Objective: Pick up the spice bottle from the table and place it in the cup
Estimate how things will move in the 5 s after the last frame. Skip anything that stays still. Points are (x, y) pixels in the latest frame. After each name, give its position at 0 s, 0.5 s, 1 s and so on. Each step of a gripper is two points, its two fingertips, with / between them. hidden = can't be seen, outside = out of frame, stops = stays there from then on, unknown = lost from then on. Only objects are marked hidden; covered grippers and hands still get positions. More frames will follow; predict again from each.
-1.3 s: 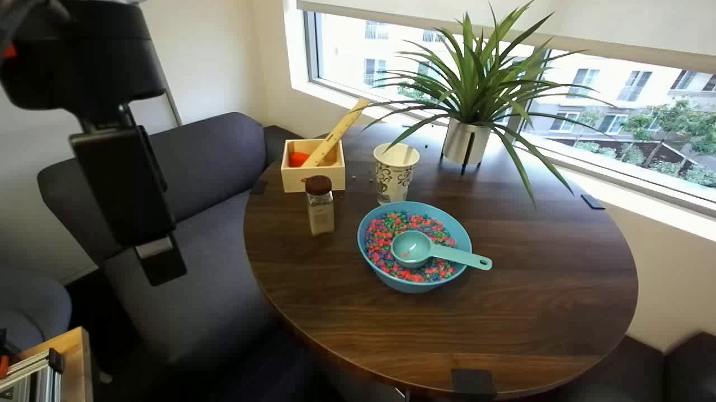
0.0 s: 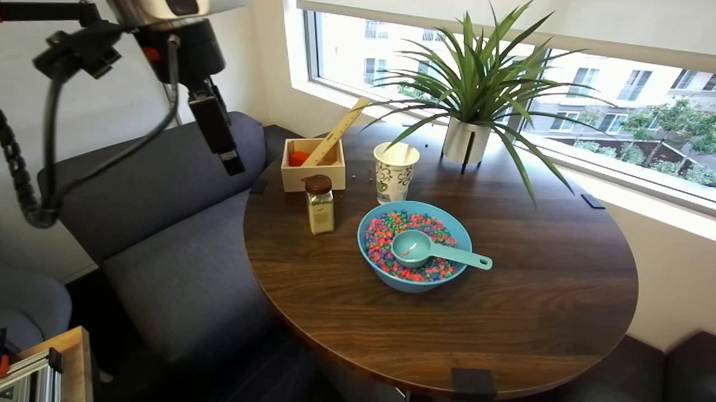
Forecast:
spice bottle with brown cap: (320, 205) (320, 205) (320, 205) (320, 205) (320, 205) (321, 206) (325, 203) (342, 157) (358, 112) (375, 110) (396, 118)
gripper: (237, 172)/(229, 147) (264, 177)/(253, 152) (279, 201)/(280, 171) (306, 199)/(304, 169) (325, 201)/(311, 173) (328, 205)/(317, 181) (332, 203)/(326, 189) (332, 143)/(324, 132) (367, 100)/(359, 91) (377, 107)/(370, 97) (409, 102)/(401, 93)

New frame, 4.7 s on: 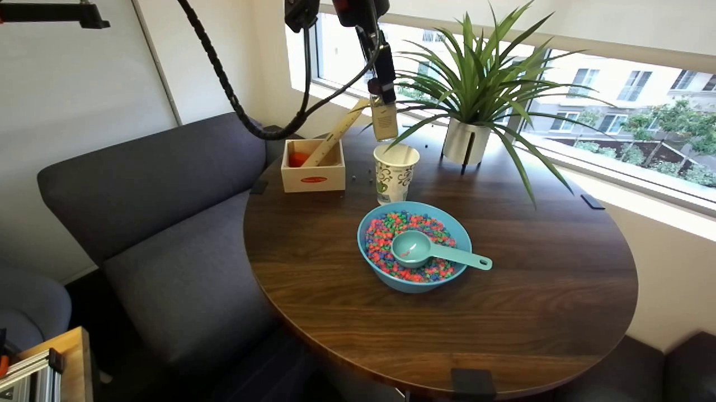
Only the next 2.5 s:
spice bottle with brown cap: (383, 109) (401, 125) (390, 142) (390, 156) (400, 157) (399, 162)
gripper: (392, 101)/(385, 90) (412, 116)/(405, 108) (401, 132)/(394, 125) (395, 149)/(391, 140) (412, 148)/(408, 138) (406, 156)/(402, 147)

